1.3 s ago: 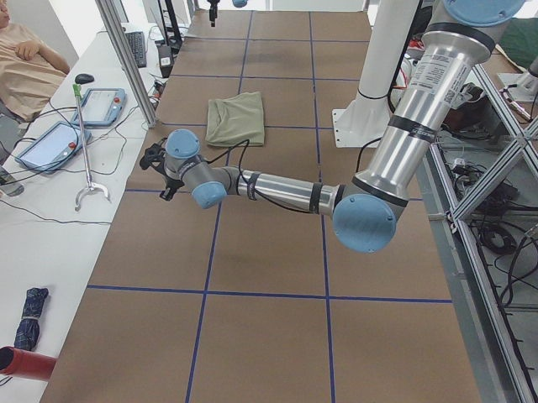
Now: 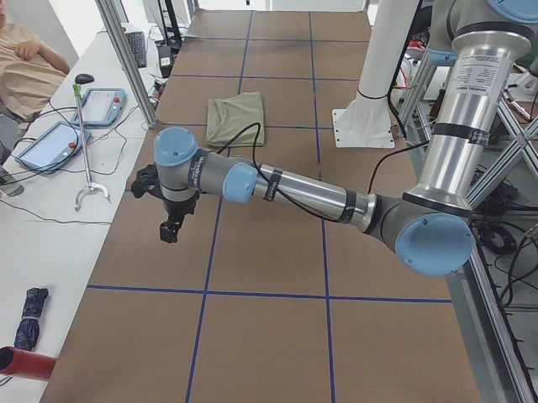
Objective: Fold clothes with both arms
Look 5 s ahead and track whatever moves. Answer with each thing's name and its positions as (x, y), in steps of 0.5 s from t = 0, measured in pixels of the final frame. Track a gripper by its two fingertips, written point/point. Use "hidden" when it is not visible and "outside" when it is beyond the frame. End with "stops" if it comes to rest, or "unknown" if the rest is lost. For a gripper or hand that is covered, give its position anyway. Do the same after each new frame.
robot's left gripper: (173, 239)/(189, 214) (189, 234)/(204, 208) (195, 235)/(210, 210) (199, 235)/(214, 209) (207, 236)/(222, 210) (212, 240)/(225, 213) (221, 239)/(232, 212) (222, 244)/(238, 219) stops
robot's right gripper: (249, 6)/outside (254, 7)/(254, 0) (261, 7)/outside stops

